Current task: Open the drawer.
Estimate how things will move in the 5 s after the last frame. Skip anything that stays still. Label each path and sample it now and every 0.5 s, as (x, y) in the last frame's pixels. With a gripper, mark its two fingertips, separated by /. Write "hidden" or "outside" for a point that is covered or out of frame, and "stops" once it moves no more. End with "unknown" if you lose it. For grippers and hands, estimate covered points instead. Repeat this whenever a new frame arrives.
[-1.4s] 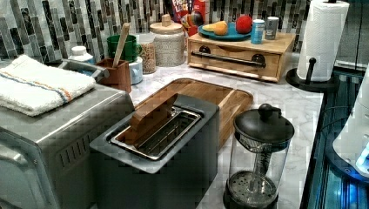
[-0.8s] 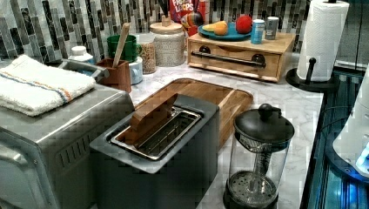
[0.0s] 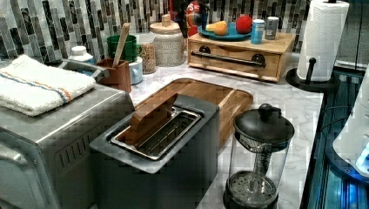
black robot gripper: (186, 37)/(204, 29) (206, 39)/(221, 30) (226, 40)/(239, 31) (226, 39)/(238, 31) (213, 39)/(227, 31) (207, 53)/(221, 43) (211, 65)/(223, 56) (213, 73)/(225, 62) (212, 74)/(225, 64) (208, 73)/(225, 64) (205, 73)/(224, 64)

